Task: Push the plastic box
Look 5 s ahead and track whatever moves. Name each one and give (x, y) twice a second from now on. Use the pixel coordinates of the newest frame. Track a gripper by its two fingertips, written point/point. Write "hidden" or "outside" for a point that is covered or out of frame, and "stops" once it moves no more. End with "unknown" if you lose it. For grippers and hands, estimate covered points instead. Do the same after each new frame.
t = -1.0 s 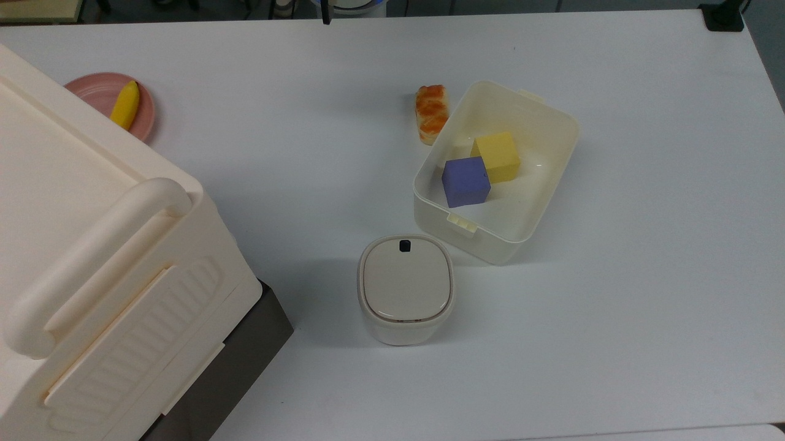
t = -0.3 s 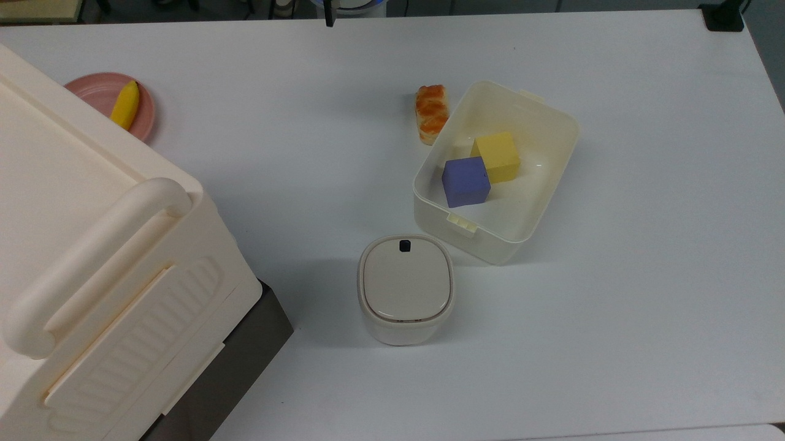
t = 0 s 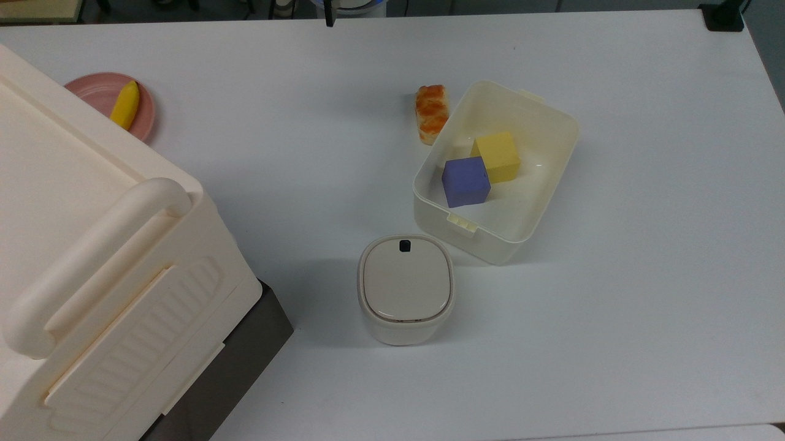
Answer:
translucent plastic box: (494, 172) (494, 172) (494, 172) (494, 172) (494, 172) (494, 172) (494, 172) (494, 172) (494, 172) (505, 178) (524, 191)
blue cube: (466, 181) (466, 181) (466, 181) (466, 181) (466, 181) (466, 181) (466, 181) (466, 181) (466, 181) (477, 185) (493, 197)
yellow cube: (495, 158) (495, 158) (495, 158) (495, 158) (495, 158) (495, 158) (495, 158) (495, 158) (495, 158) (512, 165) (529, 177)
gripper: (261, 9)/(329, 21) (261, 10)/(329, 21) (262, 10)/(330, 21) (286, 29)/(354, 29) (306, 55)/(362, 31) (334, 88)/(373, 50) (359, 129)/(390, 90) (376, 138)/(403, 99) (402, 158)/(431, 123) (414, 169)/(447, 138) (426, 181)/(460, 151)

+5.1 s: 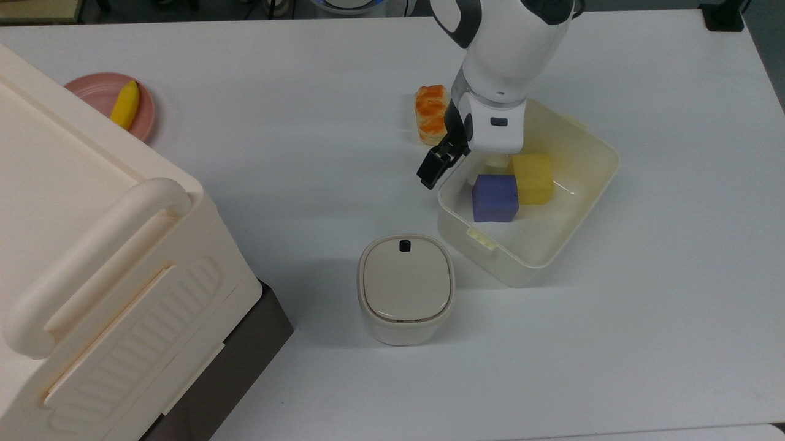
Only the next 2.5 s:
translucent plastic box: (526, 192) (550, 208) (557, 213) stops
blue cube: (495, 198) (518, 213) (524, 217) stops
yellow cube: (531, 179) (555, 196) (562, 200) stops
gripper: (428, 184)/(462, 154) (458, 205)/(490, 175) (440, 193)/(477, 166) (331, 57)/(392, 48) (307, 19)/(376, 29) (283, 15)/(351, 25)

